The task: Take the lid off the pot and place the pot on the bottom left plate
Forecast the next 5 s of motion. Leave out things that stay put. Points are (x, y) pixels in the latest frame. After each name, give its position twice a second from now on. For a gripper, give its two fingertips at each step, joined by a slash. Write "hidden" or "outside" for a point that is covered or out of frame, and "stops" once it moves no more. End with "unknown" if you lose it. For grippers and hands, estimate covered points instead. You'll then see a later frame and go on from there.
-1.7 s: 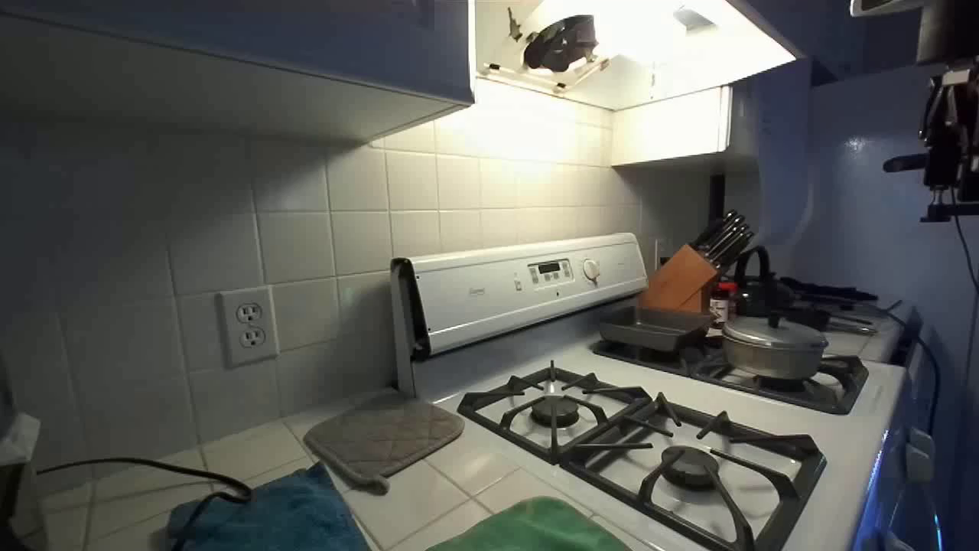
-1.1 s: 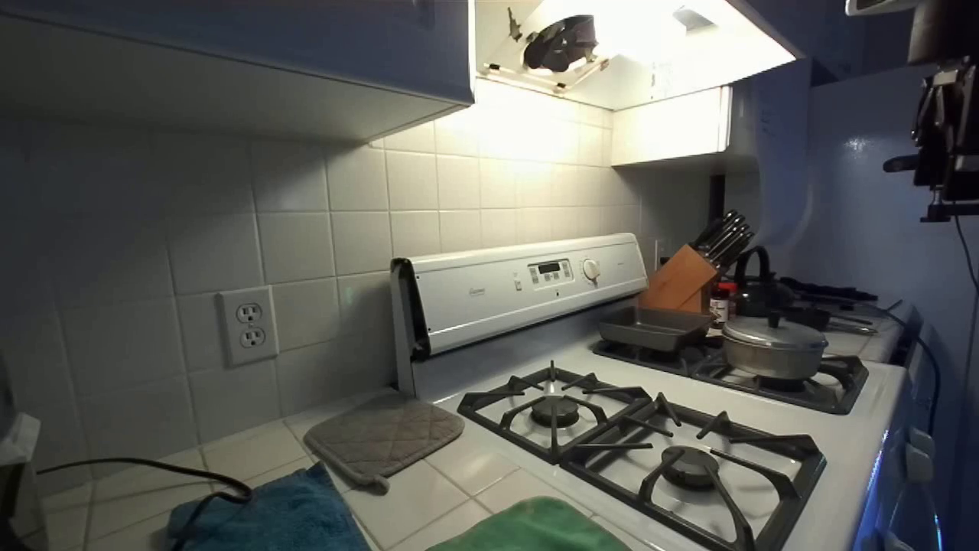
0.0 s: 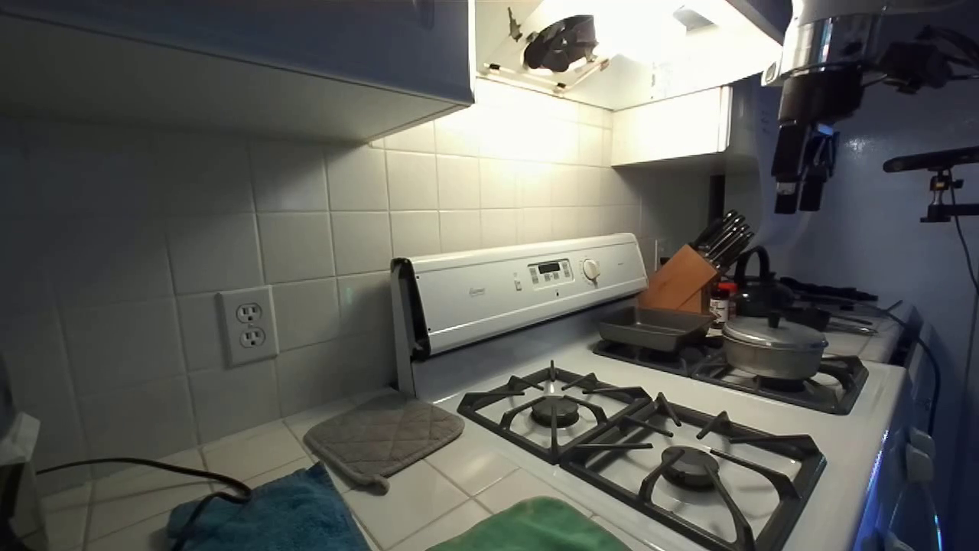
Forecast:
gripper: (808, 210)/(785, 214) (794, 208)/(770, 211) (794, 208)/(770, 211) (795, 210)/(771, 213) (814, 229)/(786, 234) (805, 247)/(780, 255) (818, 268)/(788, 276) (822, 275)/(791, 283) (822, 298)/(792, 307) (807, 304)/(779, 312) (791, 312)/(768, 317)

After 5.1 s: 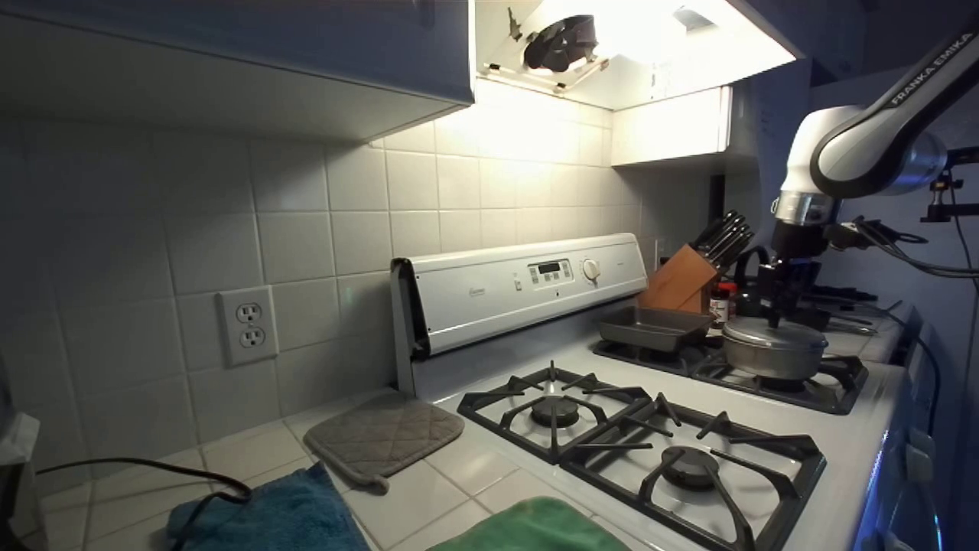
metal pot lid with black knob: (774, 331) (771, 331) (768, 329) (799, 319) (829, 308) (858, 299) (863, 301) (867, 303) (867, 307) (861, 313) (844, 322)
gripper: (786, 315)/(767, 319) (774, 318)/(767, 320) (771, 315)/(763, 317) (768, 301)/(760, 302) (804, 284)/(793, 284) (869, 283)/(856, 283) (888, 285)/(874, 284) (875, 289)/(862, 288) (877, 290)/(863, 290) (871, 299)/(857, 298) (852, 310)/(840, 309)

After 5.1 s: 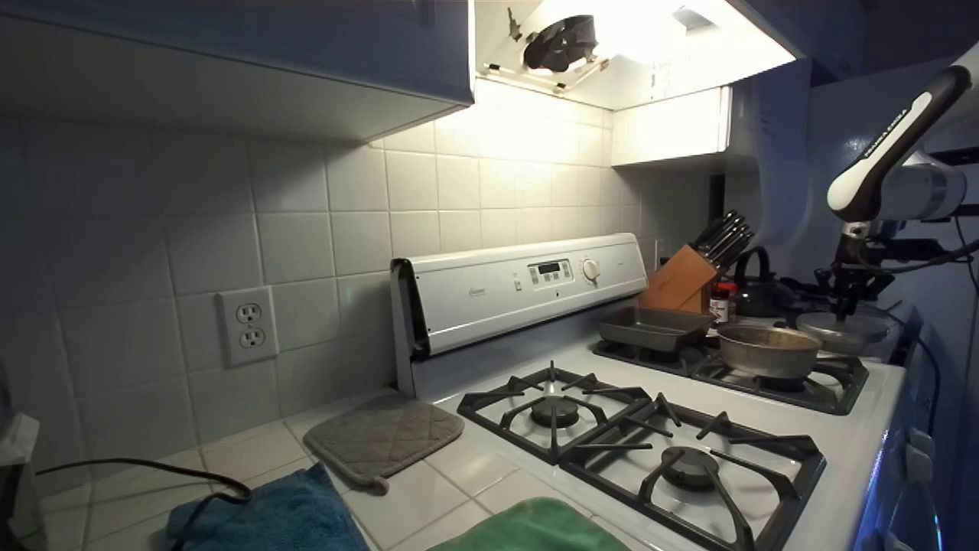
metal pot lid with black knob: (841, 324) (827, 331) stops
gripper: (849, 313)/(836, 313) (836, 318)/(824, 317) (830, 322)/(818, 321) (832, 325)/(813, 324) (840, 319)/(799, 315) (824, 302)/(785, 300) (805, 302)/(769, 300) (808, 303)/(771, 301) (798, 302)/(765, 301) (793, 310)/(762, 307) (797, 324)/(768, 322)

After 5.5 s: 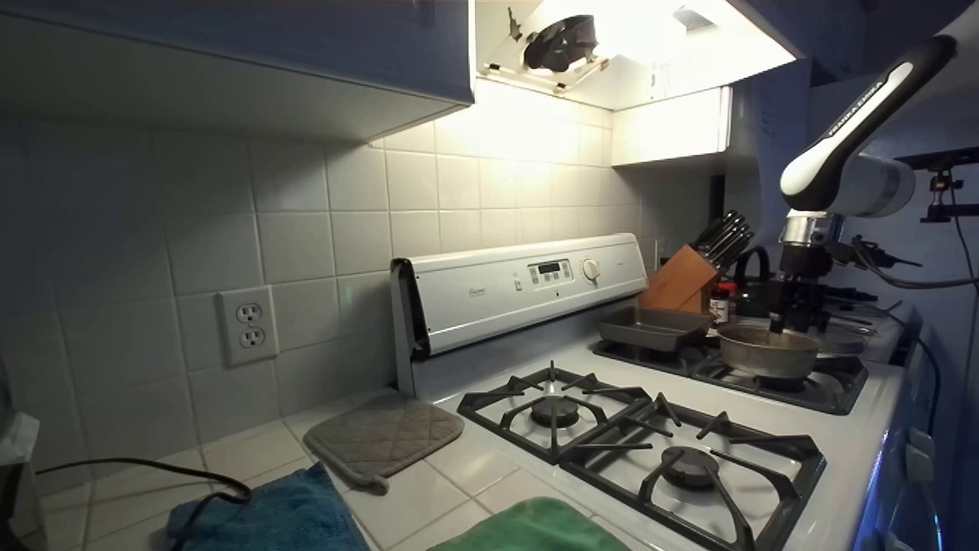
silver metal pot: (768, 350) (767, 350) (768, 351) (770, 352) (763, 350) (741, 344) (716, 341) (697, 346) (693, 368) (699, 389) (705, 404)
gripper: (801, 334)/(778, 333) (798, 343)/(790, 343) (799, 348)/(791, 349) (803, 353)/(789, 354) (789, 352)/(788, 352) (764, 345)/(763, 345) (721, 333)/(720, 334) (696, 340)/(696, 340) (683, 358)/(684, 358) (679, 376)/(680, 377) (679, 385)/(680, 386)

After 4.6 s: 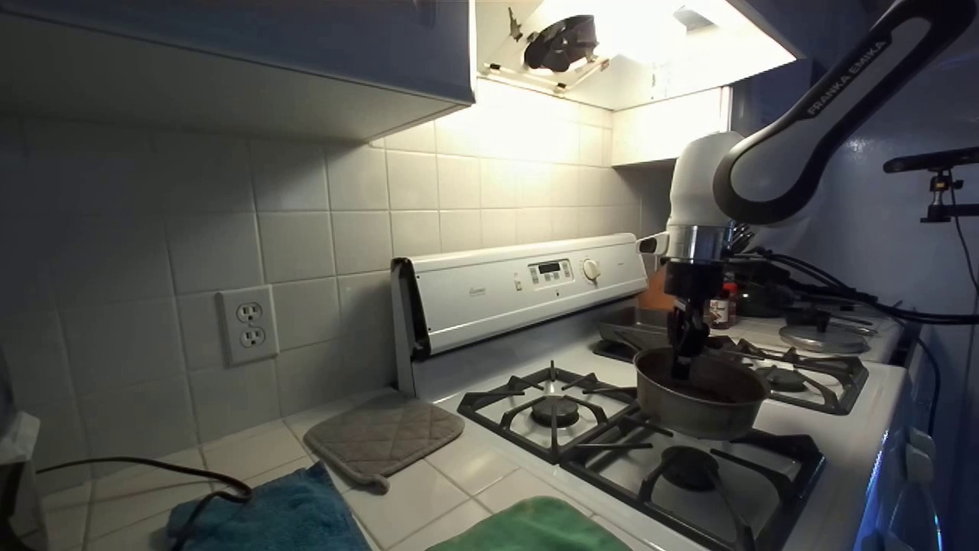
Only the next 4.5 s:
silver metal pot: (701, 393) (706, 406) (704, 413) (702, 415) stops
gripper: (679, 377)/(680, 378) (679, 387)/(680, 388) (675, 395)/(676, 396) (674, 395)/(675, 397) (675, 396)/(676, 397) (677, 400)/(686, 409) (674, 395)/(693, 413) (665, 367)/(683, 386) (670, 330)/(669, 339) (689, 301)/(673, 303)

